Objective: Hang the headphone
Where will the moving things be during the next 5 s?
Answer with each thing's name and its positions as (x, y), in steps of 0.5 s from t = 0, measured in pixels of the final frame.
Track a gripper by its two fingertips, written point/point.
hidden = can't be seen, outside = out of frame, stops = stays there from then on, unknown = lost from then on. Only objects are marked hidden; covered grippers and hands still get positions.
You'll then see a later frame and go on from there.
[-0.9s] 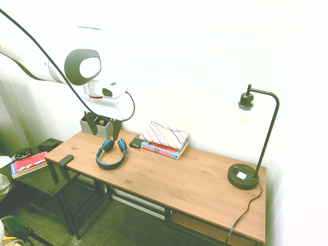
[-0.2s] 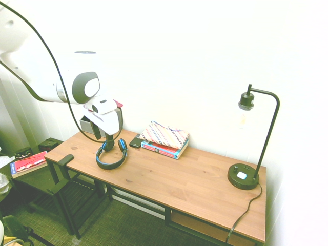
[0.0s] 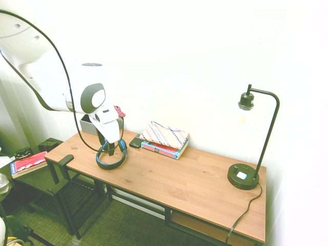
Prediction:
black and blue headphones: (112, 154) (112, 154) (112, 154) (112, 154) (108, 156) (102, 150) (65, 151) (30, 166) (31, 179) (41, 184) (52, 189)
gripper: (112, 153)/(103, 143) (112, 168)/(106, 157) (113, 171)/(107, 160) (112, 172)/(109, 164) (112, 170)/(110, 167) (111, 162)/(111, 162) (78, 150)/(78, 150) (42, 169)/(42, 169) (46, 179)/(46, 179) (58, 185)/(58, 185) (62, 186)/(62, 186)

